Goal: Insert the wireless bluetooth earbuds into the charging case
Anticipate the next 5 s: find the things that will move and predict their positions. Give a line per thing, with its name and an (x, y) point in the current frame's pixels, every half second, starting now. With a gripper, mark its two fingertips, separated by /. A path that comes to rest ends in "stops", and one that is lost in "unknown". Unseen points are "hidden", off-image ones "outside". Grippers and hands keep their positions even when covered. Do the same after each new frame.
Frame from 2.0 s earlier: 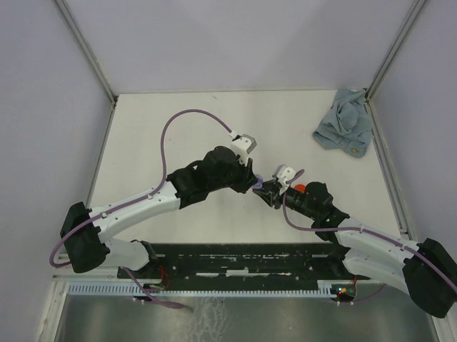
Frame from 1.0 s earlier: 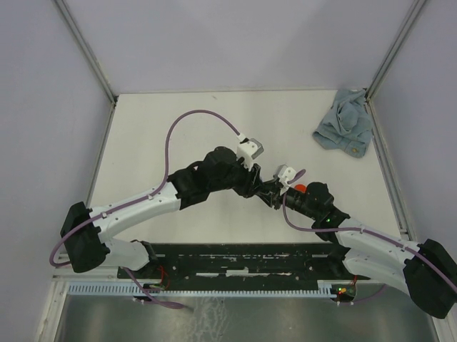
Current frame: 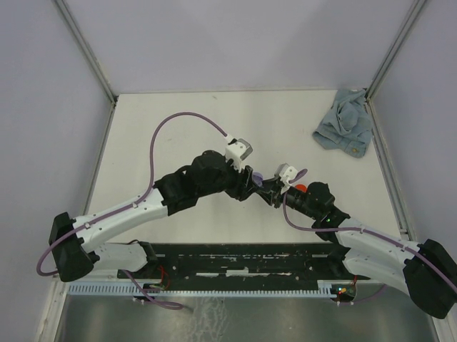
robot's left gripper: (248, 179)/(258, 187) (249, 183)/(259, 191) (258, 186)/(266, 194) (259, 185)/(268, 193) (244, 170)/(254, 176) (252, 177)/(260, 183) (258, 181)/(264, 185) (241, 170)/(249, 173) (210, 167)/(220, 168) (210, 168)/(219, 170) (211, 170)/(218, 172)

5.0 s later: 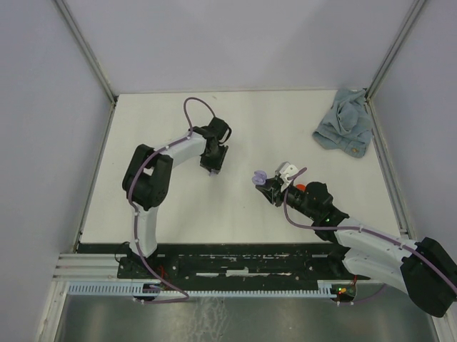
purple earbud: (211, 172) (211, 176) (210, 181) (216, 181) (234, 175) (250, 173) (257, 174) (259, 176) stops
robot's left gripper: (211, 171)/(218, 172) (212, 171)/(216, 172) (210, 177)/(213, 178) (215, 176)/(218, 176) (230, 161)/(232, 162) (250, 164)/(252, 165) (256, 169)/(258, 170) (258, 169)/(260, 170) (258, 169)/(259, 170) (259, 172)/(260, 173) (258, 176)/(262, 179)

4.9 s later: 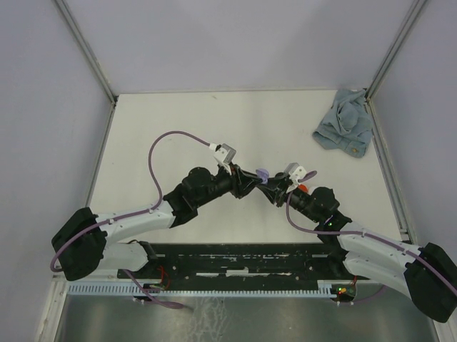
purple charging case: (262, 176) (261, 176) (261, 176) (257, 180) (252, 180) (250, 180) (251, 183) (259, 185) (275, 189) (282, 190) (285, 191)
robot's left gripper: (258, 176)/(262, 179) (251, 175)/(259, 179) (244, 172)/(253, 176) (235, 163)/(244, 167) (248, 175)/(255, 180) (253, 176)/(256, 179) (253, 171)/(255, 176) (215, 158)/(226, 163) (161, 161)/(184, 163) (147, 163)/(170, 162) (137, 169)/(161, 168)
robot's right gripper: (258, 183)/(261, 178) (258, 183)/(261, 179) (258, 183)/(261, 178) (253, 188)/(257, 183) (248, 188)/(251, 183) (246, 187)/(249, 182) (245, 191)/(248, 186) (254, 188)/(258, 185) (273, 195)/(278, 195) (279, 194)/(290, 195) (295, 181)/(318, 182)

